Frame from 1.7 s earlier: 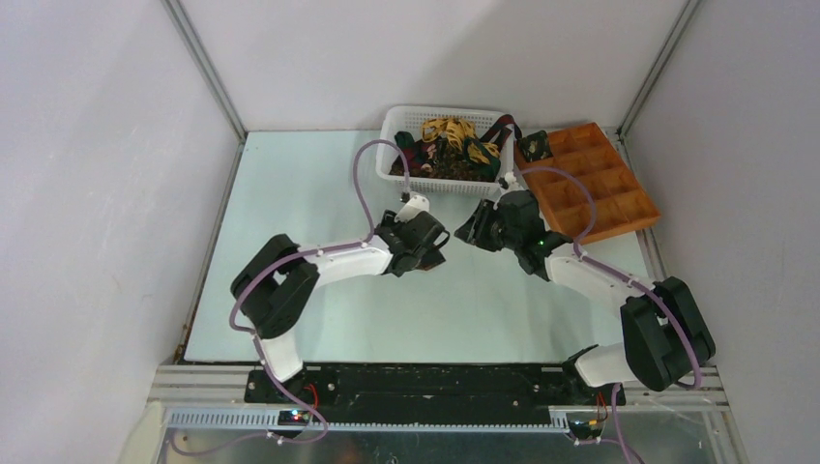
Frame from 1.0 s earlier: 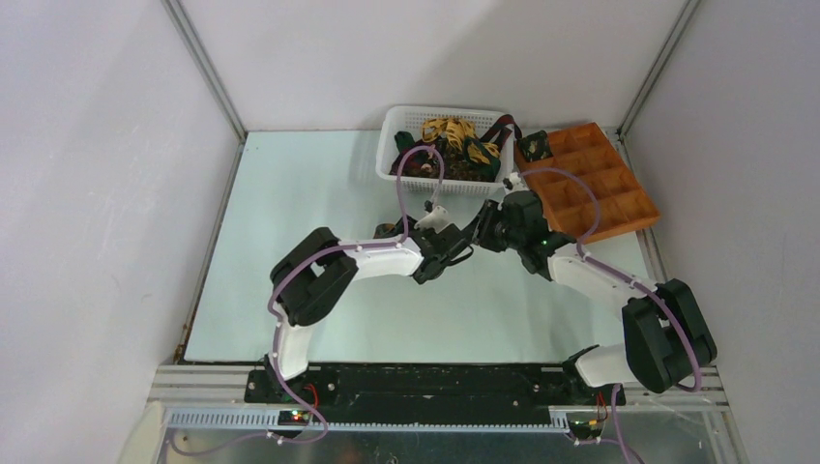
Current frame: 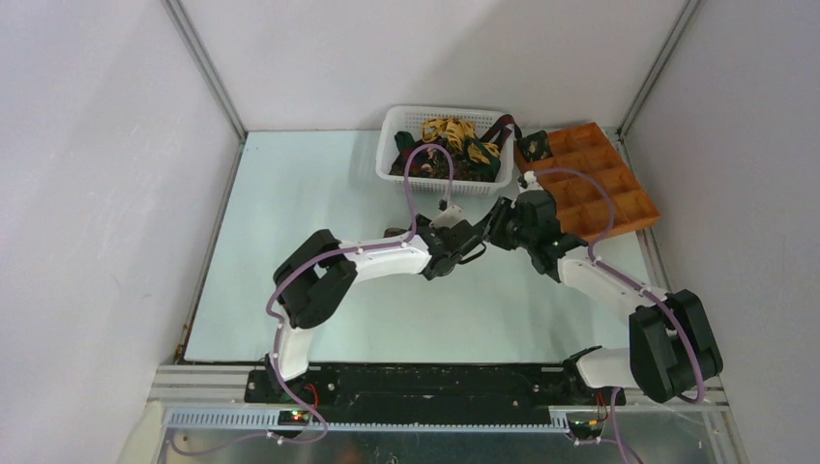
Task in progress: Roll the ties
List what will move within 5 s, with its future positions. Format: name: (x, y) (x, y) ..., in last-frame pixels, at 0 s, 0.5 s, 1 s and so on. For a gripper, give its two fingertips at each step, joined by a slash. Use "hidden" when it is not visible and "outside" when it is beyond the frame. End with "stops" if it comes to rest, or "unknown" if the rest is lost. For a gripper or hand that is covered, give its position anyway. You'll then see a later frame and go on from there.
robot's left gripper: (402, 243)/(420, 252) (413, 247)/(433, 255) (406, 231)/(428, 237) (337, 218)/(367, 214) (314, 236)/(348, 228) (312, 240)/(344, 231) (309, 241)/(341, 232) (304, 246)/(336, 236) (303, 246)/(335, 235) (303, 246)/(335, 235) (306, 234)/(341, 222)
robot's right gripper: (473, 229)/(482, 232) (478, 230)/(487, 233) (475, 228)/(496, 234) (423, 222)/(448, 209) (387, 242)/(402, 216) (389, 257)/(401, 228) (395, 262)/(406, 234) (394, 261)/(404, 235) (396, 252)/(400, 243) (391, 261)/(402, 233) (388, 233)/(410, 210)

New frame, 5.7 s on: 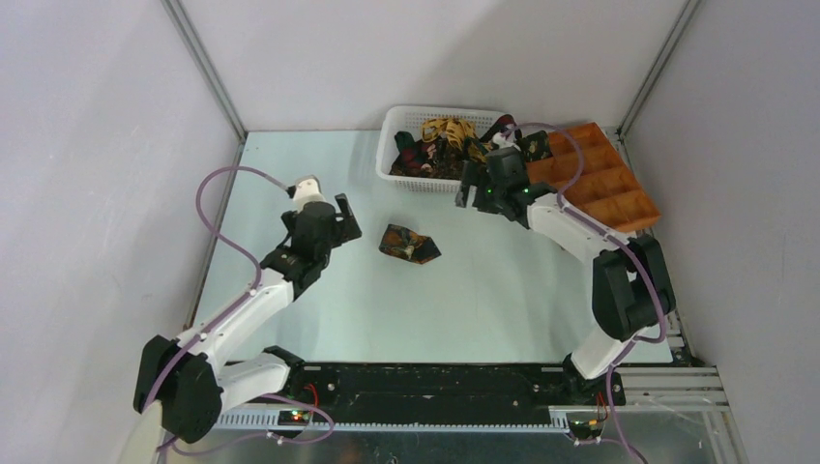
white basket of ties: (446, 150) (446, 150) (446, 150) (428, 154) (397, 160) (365, 166) (329, 173) (311, 177) stops
wooden compartment tray: (586, 185) (586, 185) (586, 185) (586, 185) (586, 185) (586, 185) (586, 185) (586, 185) (586, 185) (572, 190) (552, 199)
dark rolled floral tie: (534, 146) (534, 146) (534, 146) (534, 146) (534, 146) (534, 146) (534, 146) (534, 146) (534, 146) (522, 151) (505, 158)
robot's right gripper: (458, 199)/(489, 204) (532, 190)/(558, 194) (532, 183)/(547, 190) (505, 154)/(523, 166) (491, 162)/(495, 163) (431, 164)/(435, 165) (351, 183)/(376, 183) (478, 129)/(511, 133) (527, 195)/(558, 197) (536, 207)/(552, 207) (528, 209)/(529, 209)

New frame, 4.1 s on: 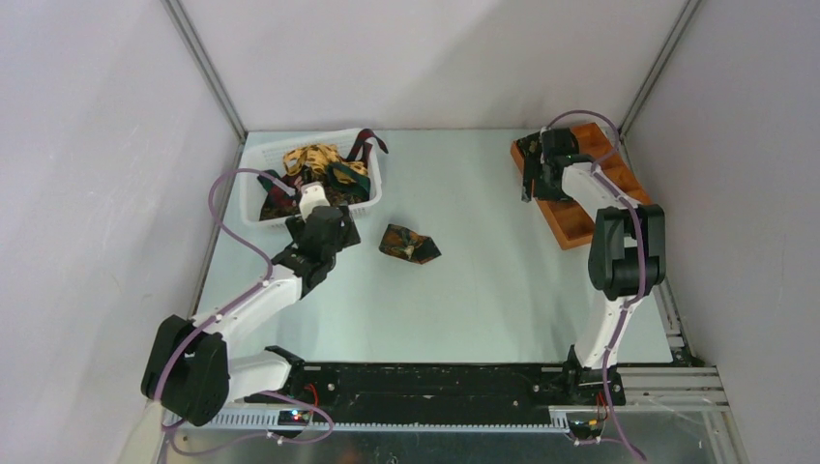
wooden compartment tray: (586, 185) (566, 193) (546, 201) (529, 218) (523, 229) stops
dark rolled floral tie: (534, 146) (517, 153) (500, 161) (480, 177) (470, 188) hidden hidden (470, 188) stops
robot's left gripper: (315, 236)/(347, 226) (315, 236)/(347, 226) (315, 236)/(347, 227) (315, 236)/(347, 227) (313, 237)/(346, 227) (314, 237)/(348, 225) (326, 227)/(358, 214) (343, 227)/(373, 217) (361, 237)/(390, 230) (378, 239)/(404, 234) (381, 244)/(407, 239)
robot's right gripper: (530, 200)/(557, 201) (536, 209)/(548, 209) (517, 215)/(517, 215) (480, 248)/(480, 248) (474, 252)/(495, 247) (438, 229)/(459, 228) (407, 234)/(417, 237) (402, 235)/(412, 238) (407, 238)/(415, 240) stops

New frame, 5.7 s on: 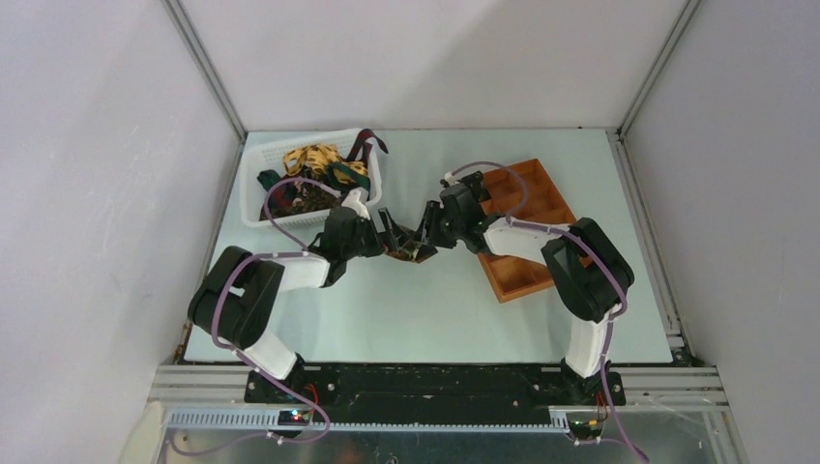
brown patterned tie: (410, 245) (410, 245) (410, 245) (410, 245) (408, 236) (406, 227) (405, 220) (405, 217) (404, 217) stops
robot's left gripper: (384, 241)/(409, 236) (381, 243)/(405, 237) (391, 243)/(411, 238) (397, 245)/(411, 242) (399, 244)/(410, 241) (401, 220)/(414, 219) (396, 218)/(409, 218) (396, 216)/(409, 215) (395, 213)/(408, 213) (393, 216)/(406, 216) (389, 220)/(402, 219)
robot's right gripper: (414, 239)/(425, 241) (418, 246)/(424, 247) (419, 247)/(424, 248) (419, 247)/(424, 248) (425, 232)/(438, 234) (508, 214)/(524, 226) (519, 225)/(533, 240) (517, 221)/(529, 236) (517, 216)/(530, 230) (515, 216)/(526, 227) (512, 220)/(520, 224)

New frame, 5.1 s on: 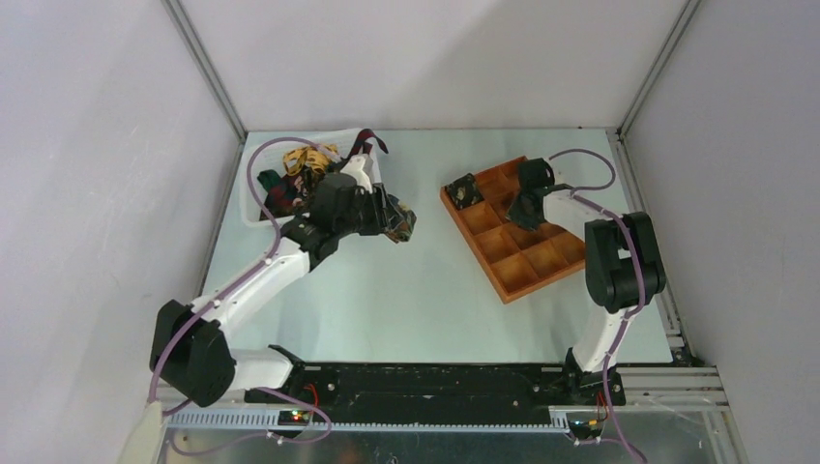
brown patterned tie: (398, 220) (390, 213) (395, 215) (414, 227) (436, 239) (441, 253) (434, 255) (431, 261) hidden hidden hidden
wooden compartment tray: (518, 228) (494, 243) (477, 273) stops
dark rolled floral tie: (464, 192) (432, 229) (420, 290) (419, 301) stops
robot's left gripper: (389, 219)/(402, 218) (379, 210)/(393, 210) (384, 212)/(398, 214) (402, 229)/(416, 229) (430, 241)/(444, 240) (433, 252)/(446, 251) (420, 251)/(434, 251) (418, 256)/(432, 256) (414, 259)/(429, 259) (411, 268)/(426, 268) (413, 269)/(429, 270)
robot's right gripper: (511, 220)/(519, 224) (489, 238)/(496, 239) (472, 273)/(476, 272) (469, 257)/(483, 256) (512, 237)/(526, 241) (516, 245)/(530, 249) stops

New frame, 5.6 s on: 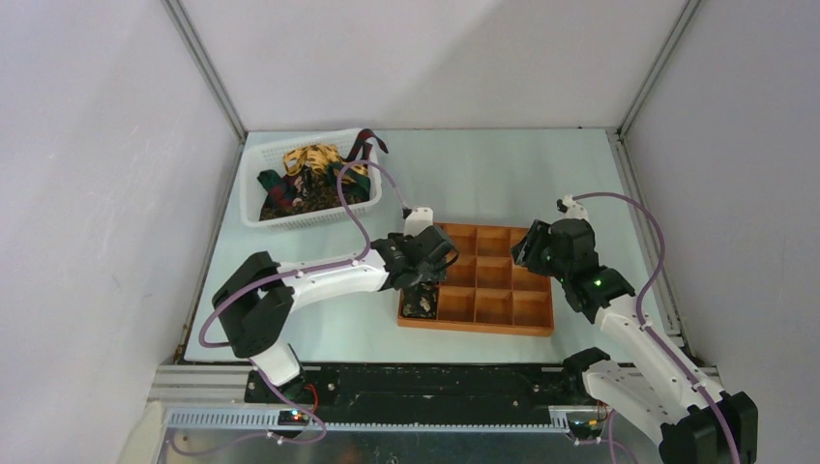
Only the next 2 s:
robot's left gripper: (407, 266)/(437, 267) (400, 257)/(434, 259) (404, 258)/(426, 259) (411, 259)/(430, 261) (383, 229)/(412, 229)

